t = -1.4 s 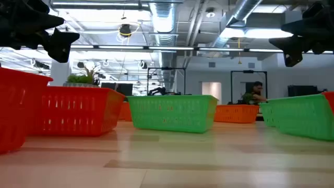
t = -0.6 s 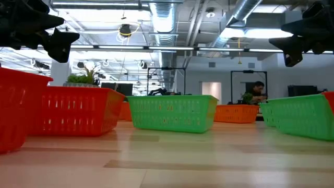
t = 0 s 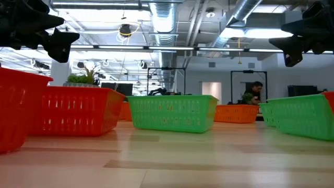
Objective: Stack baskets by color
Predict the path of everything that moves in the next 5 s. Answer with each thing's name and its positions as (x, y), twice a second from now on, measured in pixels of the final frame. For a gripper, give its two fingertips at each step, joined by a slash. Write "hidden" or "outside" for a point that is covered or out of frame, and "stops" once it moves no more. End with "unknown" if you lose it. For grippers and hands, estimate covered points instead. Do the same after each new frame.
orange plastic basket: (236, 113) (236, 113) (236, 113) (236, 113) (236, 113) (236, 113) (236, 113) (236, 113) (234, 112) (227, 104) (216, 97)
robot's left gripper: (77, 35)/(63, 22) (78, 34)/(63, 22) (79, 40)/(70, 20) (86, 36)/(84, 19) (83, 18)/(78, 2) outside outside outside (90, 3)/outside (89, 5)/outside (88, 8)/outside
robot's right gripper: (280, 31)/(268, 44) (280, 31)/(268, 44) (275, 37)/(265, 44) (276, 32)/(266, 42) (277, 1)/(267, 21) outside/(262, 15) (234, 32)/(244, 34) (222, 76)/(228, 77) (216, 98)/(223, 99) (219, 110)/(222, 110) (205, 75)/(205, 75)

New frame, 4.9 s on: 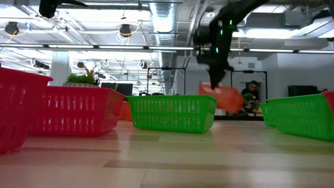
orange plastic basket: (221, 98) (197, 96) (173, 94) (149, 92) (149, 95) (150, 96) (152, 96) (150, 103) (149, 108) (149, 109) (157, 109)
orange plastic basket: (148, 111) (148, 111) (148, 111) (148, 111) (148, 111) (148, 111) (148, 111) (148, 111) (148, 111) (148, 111) (156, 111)
robot's left gripper: (89, 6)/outside (88, 10)/outside (88, 15)/(95, 1) stops
robot's right gripper: (210, 86)/(210, 86) (169, 50)/(169, 50) (157, 80)/(157, 80) (156, 88)/(156, 88) (157, 92)/(157, 92) (159, 93)/(158, 93) (160, 94)/(160, 93) (162, 101)/(159, 99) (160, 91)/(156, 88) (163, 104)/(159, 100) (175, 107)/(173, 105)

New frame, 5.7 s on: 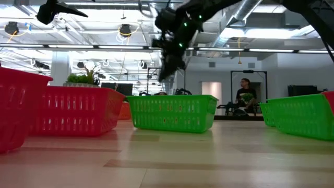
orange plastic basket: (113, 111) (113, 111) (113, 111) (113, 111) (113, 111) (113, 111) (113, 111) (113, 111) (106, 104) (111, 106) (120, 110)
robot's left gripper: (89, 17)/(95, 3) (88, 17)/(95, 3) (86, 45)/(96, 37) (100, 82)/(108, 80) (93, 109)/(99, 110) (111, 94)/(116, 90) (102, 91)/(110, 93) (103, 102)/(111, 104) (100, 110)/(104, 110) (114, 100)/(115, 100) (130, 94)/(132, 91)
robot's right gripper: (156, 80)/(156, 78) (125, 71)/(125, 69) (145, 45)/(145, 47) (181, 13)/(180, 16) (188, 17)/(187, 21) stops

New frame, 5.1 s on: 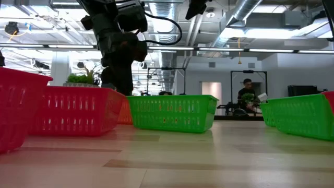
orange plastic basket: (122, 111) (122, 111) (122, 111) (122, 111) (123, 111) (131, 104) (147, 68) (164, 79) (167, 92) (165, 93) (162, 92)
green plastic basket: (173, 113) (173, 113) (173, 113) (173, 113) (177, 113) (195, 114) stops
robot's left gripper: (129, 94)/(132, 89) (116, 58)/(122, 42) (103, 20)/(110, 4) (101, 23)/(108, 7) (99, 22)/(106, 6) (97, 23)/(106, 7) (98, 23)/(107, 8) (99, 25)/(108, 10) (99, 28)/(108, 14) stops
robot's right gripper: (188, 14)/(186, 19) (170, 27)/(169, 33) (154, 46)/(152, 48) (146, 90)/(140, 86) (148, 110)/(140, 105) (145, 108)/(145, 107) (152, 67)/(152, 67) (171, 81)/(171, 81) (173, 92)/(173, 92) (172, 92)/(171, 91) (169, 90)/(167, 90)

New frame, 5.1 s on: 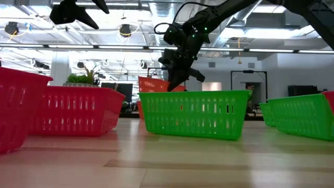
orange plastic basket: (162, 91) (163, 94) (163, 95) (163, 100) (162, 104) (161, 108) stops
green plastic basket: (310, 116) (310, 116) (310, 116) (310, 116) (310, 116) (310, 116) (310, 116) (310, 116) (310, 116) (310, 116) (304, 107)
robot's left gripper: (99, 28)/(108, 14) (99, 28)/(109, 15) (99, 28)/(109, 15) (99, 28)/(109, 15) (99, 28)/(109, 15) (99, 28)/(109, 15) (101, 30)/(111, 18) (106, 33)/(115, 22) (106, 35)/(115, 25) (102, 38)/(111, 28) (101, 38)/(111, 28)
robot's right gripper: (168, 91)/(167, 91) (168, 93)/(166, 93) (168, 93)/(167, 93) (168, 100)/(167, 100) (168, 100)/(165, 98) (171, 94)/(165, 89) (209, 55)/(208, 59) (285, 63)/(283, 70) (307, 83)/(289, 87) (311, 114)/(290, 112) (304, 114)/(302, 114)

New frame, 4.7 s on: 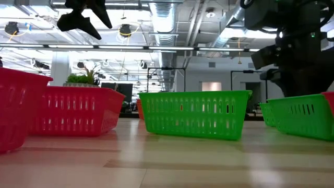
green plastic basket: (195, 114) (195, 114) (195, 114) (195, 114) (206, 114) (222, 115) (222, 115) (218, 114) (202, 113) (188, 113) (189, 113)
green plastic basket: (310, 116) (299, 100) (261, 85) (209, 70) (214, 75) (225, 93) (223, 109) (219, 108) (202, 109) (188, 110) (189, 110)
robot's right gripper: (308, 115)/(295, 114) (292, 100)/(292, 101) (225, 48)/(225, 48) (188, 55)/(188, 55) (201, 79)/(201, 81) (205, 86)/(205, 88) (204, 86)/(203, 91) (208, 109)/(206, 111) (194, 107)/(194, 108) (190, 107)/(191, 108) (190, 86)/(194, 88)

